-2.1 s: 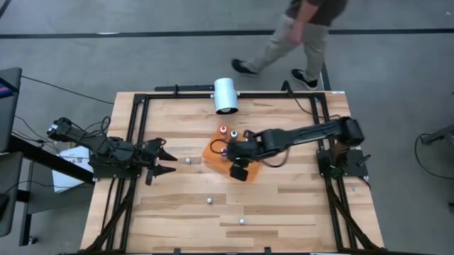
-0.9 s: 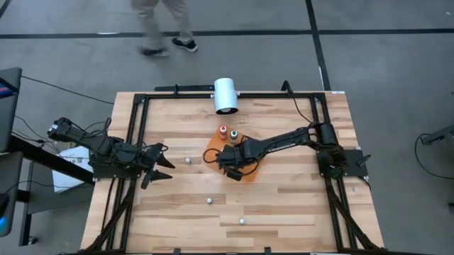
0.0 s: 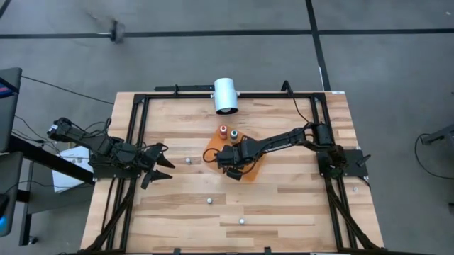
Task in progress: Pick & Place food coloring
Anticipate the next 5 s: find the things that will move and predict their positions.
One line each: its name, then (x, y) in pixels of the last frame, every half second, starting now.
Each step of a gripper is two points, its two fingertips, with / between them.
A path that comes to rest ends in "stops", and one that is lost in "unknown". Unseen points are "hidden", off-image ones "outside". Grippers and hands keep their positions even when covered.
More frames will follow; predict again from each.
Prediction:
robot's left gripper: (175, 168)/(173, 177) (175, 168)/(173, 177) (176, 167)/(173, 176) (178, 157)/(177, 166) (178, 158)/(177, 166) (181, 156)/(182, 163) (186, 162)/(189, 168) (185, 160)/(188, 164) (185, 151)/(188, 157) stops
robot's right gripper: (238, 160)/(240, 155) (240, 152)/(243, 146) (257, 139)/(262, 133) (269, 138)/(272, 134) (270, 124)/(271, 123) (276, 130)/(276, 129) (287, 127)/(287, 127) (296, 127)/(296, 127) stops

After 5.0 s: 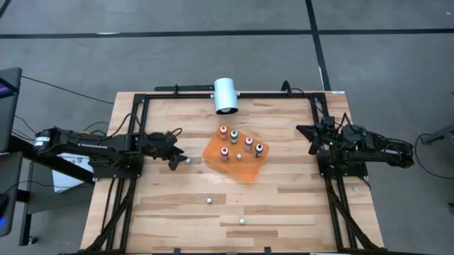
small white-capped food coloring bottle: (188, 161) (188, 161) (188, 161) (188, 161) (188, 161) (193, 158) (203, 149) (211, 147) (215, 150) (218, 152) hidden
robot's left gripper: (185, 152)/(188, 157) (181, 154)/(184, 161) (184, 155)/(187, 162) (190, 159)/(193, 166) (191, 160)/(193, 165) (195, 159)/(196, 161) (207, 144)/(208, 147) (214, 148)/(215, 151) (220, 150)/(221, 153) stops

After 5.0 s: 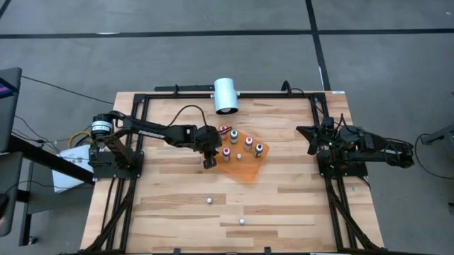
robot's left gripper: (218, 149)/(218, 152) (218, 149)/(219, 154) (215, 140)/(216, 145) (195, 161)/(197, 166) (199, 187)/(202, 192) (206, 196)/(209, 202) (207, 195)/(212, 202) (207, 194)/(212, 201) (206, 196)/(212, 203) (208, 195)/(212, 200) (209, 196)/(211, 199)

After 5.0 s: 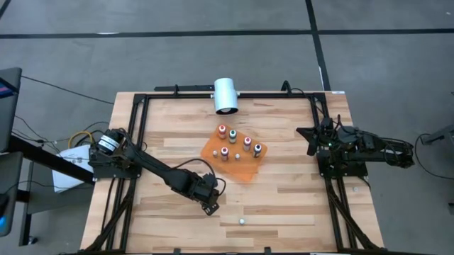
robot's left gripper: (209, 196)/(211, 199) (209, 196)/(211, 199) (225, 189)/(226, 192) (242, 168)/(242, 172) (244, 159)/(244, 162) (242, 163)/(242, 166) (239, 164)/(239, 167) (239, 164)/(239, 167) (239, 163)/(239, 168) (236, 156)/(237, 162) (225, 158)/(226, 164)

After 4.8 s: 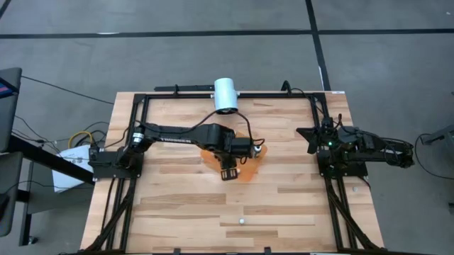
robot's left gripper: (230, 156)/(231, 162) (227, 158)/(227, 164) (224, 160)/(225, 165) (201, 154)/(202, 159) (181, 151)/(181, 156) (176, 156)/(175, 160) (175, 162)/(174, 166) (172, 165)/(171, 170) stops
robot's right gripper: (296, 130)/(296, 130) (296, 130)/(296, 130) (295, 132)/(295, 132) (284, 136)/(284, 136) (271, 159)/(271, 159) (263, 193)/(263, 193) (250, 207)/(250, 207) (247, 215)/(247, 215) (248, 221)/(245, 215) (247, 222)/(244, 215) (244, 223)/(241, 214)

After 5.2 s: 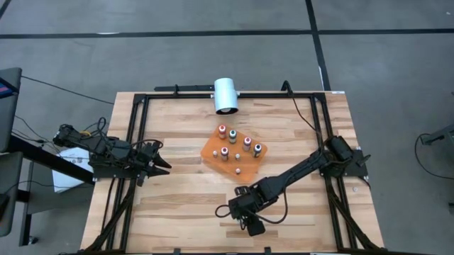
robot's right gripper: (244, 223)/(241, 214) (243, 226)/(240, 217) (243, 226)/(240, 217) (242, 228)/(239, 219) (242, 226)/(240, 219) (242, 224)/(241, 220) (239, 219)/(238, 216) (230, 201)/(230, 197) (234, 177)/(234, 173) (242, 167)/(242, 163) (249, 168)/(249, 165)

